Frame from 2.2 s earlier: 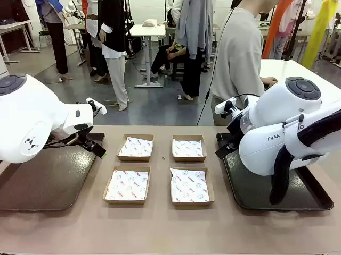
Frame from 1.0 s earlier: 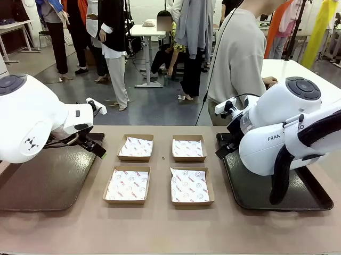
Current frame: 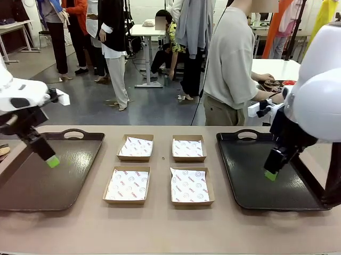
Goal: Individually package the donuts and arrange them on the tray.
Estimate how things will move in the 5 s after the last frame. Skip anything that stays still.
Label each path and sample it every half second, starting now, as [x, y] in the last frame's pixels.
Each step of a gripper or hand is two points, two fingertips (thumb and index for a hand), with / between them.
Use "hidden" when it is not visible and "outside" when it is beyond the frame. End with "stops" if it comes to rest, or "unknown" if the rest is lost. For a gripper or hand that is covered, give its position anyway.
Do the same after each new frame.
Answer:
chocolate donut: [272, 84] [262, 80] [251, 78] [231, 80] [210, 81] [187, 80] [180, 86] [177, 89] [173, 92] [171, 94] [176, 93]
dark purple sprinkled donut: hidden hidden [243, 83] [215, 82] [188, 80] [163, 78] [155, 83] [150, 86] [145, 89] [142, 91] [147, 90]
yellow frosted donut: hidden hidden [264, 86] [229, 87] [195, 88] [165, 86] [152, 92] [147, 96] [141, 99] [138, 102] [144, 101]
red frosted donut: [290, 84] [282, 82] [270, 81] [245, 85] [218, 88] [190, 87] [181, 93] [177, 97] [174, 101] [172, 104] [177, 102]
small black serving tray: [278, 89] [269, 87] [257, 85] [231, 87] [204, 88] [177, 87] [167, 93] [162, 96] [157, 100] [155, 103] [160, 102]
hand on the left: [283, 96]/[285, 101] [267, 91]/[268, 96] [247, 86]/[247, 92] [210, 85]/[209, 90] [174, 83]/[172, 87] [147, 81]/[143, 84] [136, 85]/[131, 89] [129, 89]/[125, 92] [123, 93]/[119, 96] [119, 95]/[115, 99] [125, 94]/[121, 98]
hand on the right: [267, 80]/[274, 79] [264, 76]/[270, 77] [259, 75]/[263, 76] [244, 80]/[249, 82] [227, 84]/[232, 87] [204, 84]/[208, 88] [199, 90]/[203, 94] [197, 93]/[201, 97] [194, 96]/[198, 101] [193, 98]/[197, 103] [197, 97]/[202, 101]
robot's left gripper: [57, 165]/[43, 151] [58, 166]/[44, 152] [62, 141]/[54, 147] [25, 100]/[36, 126] [1, 112]/[9, 139] outside stops
robot's right gripper: [288, 161]/[268, 176] [289, 161]/[269, 176] [290, 154]/[276, 150] [315, 154]/[323, 132] [335, 165]/outside [332, 165]/[339, 143] stops

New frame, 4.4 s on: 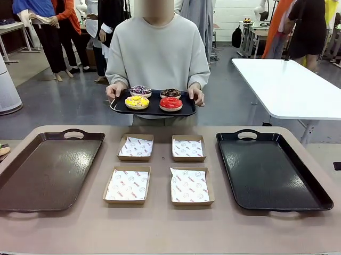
chocolate donut: [170, 94] [175, 93] [180, 92] [183, 91] [184, 91] [184, 91] stops
dark purple sprinkled donut: [141, 91] [146, 90] [151, 89] [154, 89] stops
yellow frosted donut: [137, 103] [143, 101] [149, 100] [153, 100] stops
red frosted donut: [171, 104] [176, 103] [182, 101] [185, 101] [185, 101] [185, 100] stops
small black serving tray: [153, 103] [159, 102] [165, 101] [169, 100] [169, 100] [169, 99] stops
hand on the left: [118, 96]/[114, 99] [123, 95]/[120, 98] [129, 94]/[126, 97] [133, 93]/[130, 96] stops
hand on the right: [192, 98]/[197, 103] [196, 97]/[201, 102] [201, 97]/[205, 100] [204, 97]/[208, 100] [205, 97]/[209, 100] [205, 97]/[209, 100] [205, 95]/[208, 99] [204, 94]/[207, 98] [204, 94]/[207, 98] [205, 94]/[207, 98] outside
robot's right gripper: [334, 166]/[340, 143] [334, 166]/[340, 143] [319, 147]/[320, 125] [264, 118]/[249, 102] [243, 128]/[222, 122] [236, 134]/[214, 132] [232, 142]/[210, 141] [233, 141]/[211, 140] [230, 141]/[208, 140] [220, 139]/[199, 138] [215, 140]/[193, 140]

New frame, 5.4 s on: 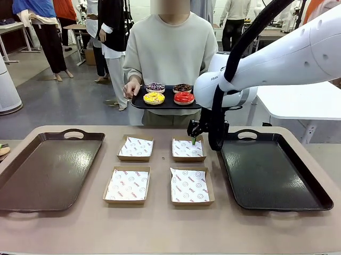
paper-lined cardboard box: [189, 148] [189, 148] [189, 148] [189, 147] [189, 139] [191, 122] [194, 108] [194, 106] stops
chocolate donut: [183, 89] [182, 89] [182, 89] [182, 89] [182, 90] [183, 89] [183, 92] [183, 92] [181, 89] [182, 81] [187, 91]
dark purple sprinkled donut: [156, 88] [155, 88] [155, 88] [155, 88] [155, 88] [155, 87] [155, 92] [155, 93] stops
yellow frosted donut: [154, 98] [153, 98] [153, 98] [153, 99] [153, 99] [153, 97] [154, 102] [153, 103] [153, 103] stops
small black serving tray: [169, 98] [168, 98] [168, 98] [168, 98] [168, 98] [169, 97] [170, 101] [169, 103] stops
hand on the left: [135, 94]/[132, 97] [134, 94]/[131, 97] [134, 94]/[131, 97] [135, 95]/[131, 97] [134, 94]/[131, 97] [135, 93]/[131, 96] [145, 83]/[149, 82] [175, 92]/[186, 91] [173, 89]/[184, 90] [170, 87]/[181, 88] [152, 92]/[156, 96]
robot's right gripper: [215, 144]/[193, 144] [214, 149]/[193, 149] [210, 152]/[195, 151] [205, 151]/[201, 151] [202, 144]/[202, 144] [207, 122]/[207, 122] [212, 104]/[212, 104] stops

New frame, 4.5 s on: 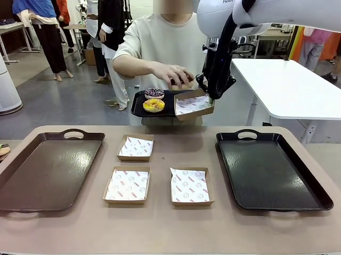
paper-lined cardboard box: [194, 105] [194, 105] [194, 106] [206, 105] [232, 106] [274, 119] [271, 125] stops
chocolate donut: [182, 81] [187, 91] [192, 100] [205, 104] [227, 107] [269, 120] [265, 126] stops
dark purple sprinkled donut: [154, 94] [153, 94] [151, 95] [148, 95] [145, 95] [147, 95] [152, 94] [155, 93] [156, 92] stops
yellow frosted donut: [153, 105] [152, 105] [150, 105] [146, 105] [143, 105] [144, 104] [149, 103] [153, 102] [155, 102] stops
red frosted donut: hidden hidden [180, 106] [177, 106] [174, 105] [176, 104] [181, 104] [185, 103] [186, 103] stops
small black serving tray: [169, 104] [167, 105] [166, 105] [162, 105] [159, 105] [160, 104] [165, 103] [169, 103] [170, 102] stops
hand on the left: [170, 87]/[181, 88] [152, 92]/[156, 96] [134, 97]/[131, 104] [125, 100]/[120, 106] [123, 101]/[119, 104] [125, 100]/[120, 104] [130, 100]/[126, 102] [134, 98]/[129, 100] [135, 97]/[131, 99] stops
hand on the right: outside outside outside outside [194, 102]/[198, 106] [196, 101]/[200, 105] [202, 101]/[205, 105] [205, 101]/[209, 105] stops
robot's left gripper: outside/[1, 147] outside/[1, 147] outside/[1, 147] outside/[1, 147] [26, 98]/[15, 120] [63, 86]/[42, 100] [103, 106]/[79, 111] [125, 129]/[102, 129] [131, 144]/[109, 143] stops
robot's right gripper: [211, 103]/[211, 103] [211, 103]/[211, 103] [211, 103]/[211, 103] [212, 103]/[212, 103] [253, 102]/[252, 102] [294, 118]/[293, 118] [288, 126]/[287, 126] stops

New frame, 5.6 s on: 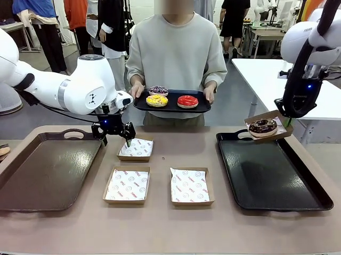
paper-lined cardboard box: [269, 126] [265, 139] [262, 144] [260, 146] [260, 146] [260, 149] stops
paper-lined cardboard box: [136, 148] [136, 148] [136, 148] [136, 148] [136, 148] [136, 148] [136, 147] [135, 147] [133, 135] [132, 113] [137, 103]
chocolate donut: [263, 128] [260, 140] [257, 145] [256, 147] [255, 147] [256, 149] stops
hand on the left: [137, 97]/[133, 99] [137, 97]/[133, 99] [137, 97]/[133, 100] [137, 98]/[133, 100] [137, 98]/[133, 100] [137, 98]/[133, 100] [137, 98]/[133, 100] [137, 97]/[133, 100] [138, 96]/[133, 99] [139, 88]/[132, 94] [147, 91]/[155, 93]
robot's left gripper: [129, 146]/[107, 145] [130, 146]/[109, 146] [131, 146]/[110, 145] [131, 147]/[110, 146] [131, 147]/[110, 146] [125, 148]/[120, 148] [125, 149]/[120, 149] [123, 147]/[123, 147] [119, 134]/[119, 134] [117, 110]/[117, 110] [124, 101]/[123, 101]
robot's right gripper: [285, 126]/[285, 126] [281, 140]/[281, 140] [280, 144]/[279, 144] [276, 145]/[276, 145] [276, 145]/[276, 145] [280, 145]/[273, 144] [287, 144]/[268, 142] [291, 139]/[267, 136] [311, 123]/[291, 109] outside outside

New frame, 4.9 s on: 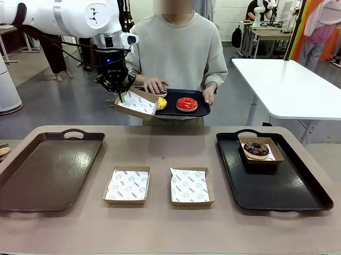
dark purple sprinkled donut: [157, 92] [156, 87] [151, 94] [145, 101] [144, 103] stops
yellow frosted donut: [156, 103] [156, 107] [155, 108] [155, 109] [154, 109] [150, 108] [147, 107] [147, 106] [152, 105] [154, 103] [155, 103]
red frosted donut: [187, 104] [187, 108] [185, 110] [186, 110] [186, 109] [182, 109] [179, 108] [179, 107] [183, 105] stops
small black serving tray: [172, 103] [171, 106] [169, 107] [170, 108] [170, 107] [165, 107] [163, 107] [163, 106] [167, 104] stops
hand on the left: [147, 91]/[155, 94] [147, 89]/[155, 90] [139, 95]/[146, 97] [134, 96]/[141, 98] [135, 95]/[134, 99] [130, 97]/[126, 102] [128, 98]/[123, 103] [128, 97]/[124, 103] [134, 96]/[129, 100] stops
hand on the right: [207, 101]/[210, 105] [207, 105]/[210, 108] [206, 106]/[210, 109] [206, 106]/[210, 109] [206, 106]/[209, 109] [201, 105]/[204, 108] [198, 105]/[203, 108] [199, 103]/[203, 107] [202, 102]/[206, 105] stops

